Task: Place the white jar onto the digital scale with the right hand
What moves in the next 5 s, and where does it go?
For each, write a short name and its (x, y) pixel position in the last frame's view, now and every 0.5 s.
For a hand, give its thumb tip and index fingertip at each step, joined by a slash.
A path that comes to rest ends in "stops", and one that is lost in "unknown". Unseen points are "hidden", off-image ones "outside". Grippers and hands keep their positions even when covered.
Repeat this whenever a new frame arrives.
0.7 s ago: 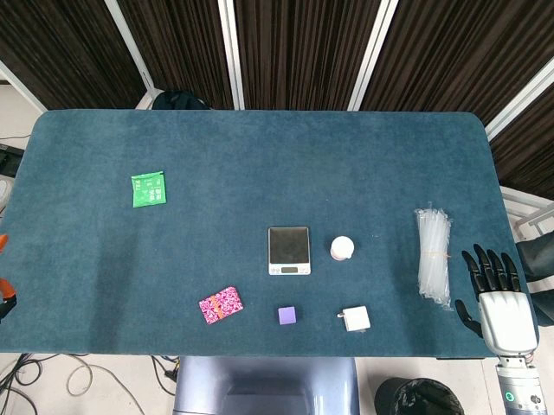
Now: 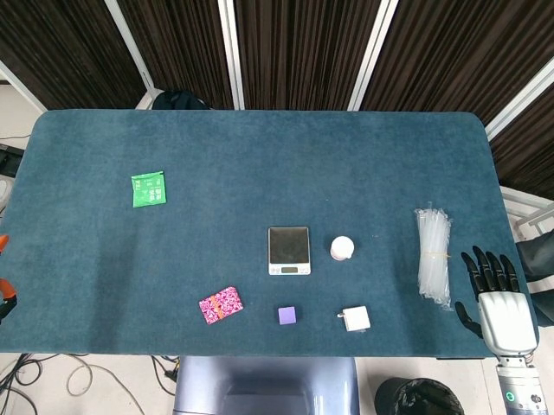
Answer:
white jar: (342, 248) (342, 248) (342, 248) (342, 248) (342, 248) (342, 249) (343, 250) (338, 247) (316, 243) (293, 241) (286, 241)
right robot hand: (458, 303)/(463, 253) (433, 295)/(428, 242) (384, 277)/(369, 228) (349, 268)/(328, 223) (339, 267)/(320, 225) (339, 264)/(322, 227) (339, 263)/(325, 232) (333, 259)/(322, 234) (312, 255)/(300, 232) (290, 255)/(277, 231) (287, 256)/(268, 227)

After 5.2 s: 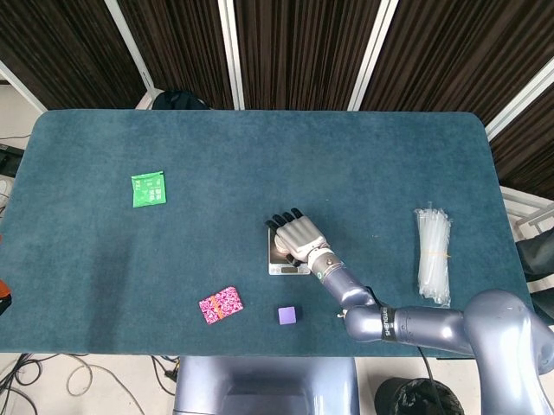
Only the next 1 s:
right robot hand: (288, 256)/(267, 223) (335, 253)/(315, 213) (413, 281)/(403, 235)

